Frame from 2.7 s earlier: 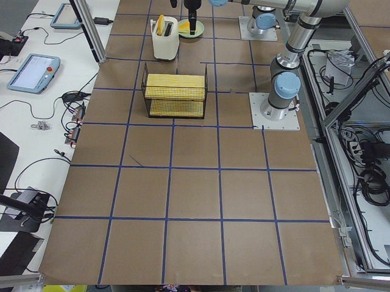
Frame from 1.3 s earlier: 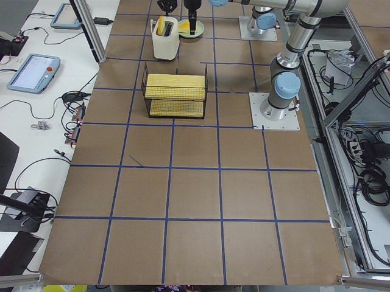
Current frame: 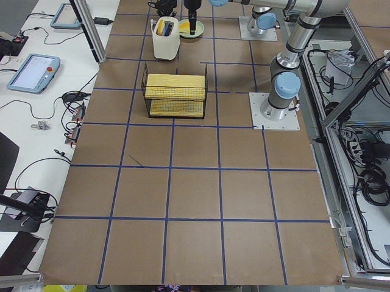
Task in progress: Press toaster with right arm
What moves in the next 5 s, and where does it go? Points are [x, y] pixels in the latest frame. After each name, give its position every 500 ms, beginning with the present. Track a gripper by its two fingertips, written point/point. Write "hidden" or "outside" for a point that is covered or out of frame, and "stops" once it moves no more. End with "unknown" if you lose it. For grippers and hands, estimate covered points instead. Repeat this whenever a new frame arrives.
left gripper: [165, 24]/[167, 24] [164, 25]/[166, 25] [164, 26]/[166, 26] [164, 26]/[166, 26] [164, 27]/[166, 27] [164, 27]/[166, 27] [164, 27]/[166, 27] [163, 18]/[164, 18] [161, 8]/[163, 8] outside outside

